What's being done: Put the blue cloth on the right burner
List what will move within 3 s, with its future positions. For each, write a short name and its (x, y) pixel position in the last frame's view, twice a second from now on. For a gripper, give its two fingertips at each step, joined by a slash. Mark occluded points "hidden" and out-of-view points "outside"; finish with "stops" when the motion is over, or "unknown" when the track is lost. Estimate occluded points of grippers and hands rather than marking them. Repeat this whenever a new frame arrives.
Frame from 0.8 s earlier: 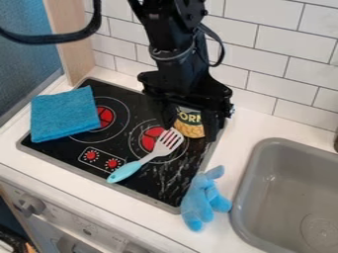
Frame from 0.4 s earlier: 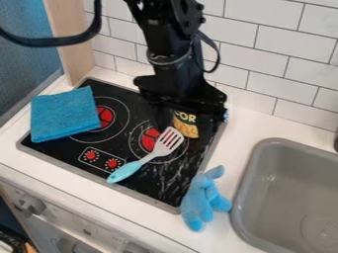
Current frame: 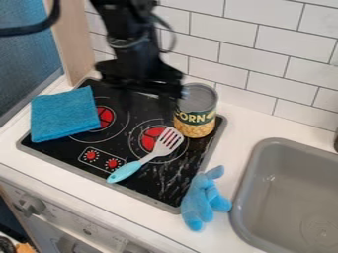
blue cloth: (64, 114) (64, 114) (64, 114) (66, 113) (81, 109) (106, 107) (136, 112)
black robot gripper: (124, 111)/(166, 119) (53, 104)/(95, 104) (32, 107)/(71, 103) (39, 118)/(74, 112) (58, 116)/(92, 111) (84, 113)/(118, 110) (115, 117)/(148, 117)

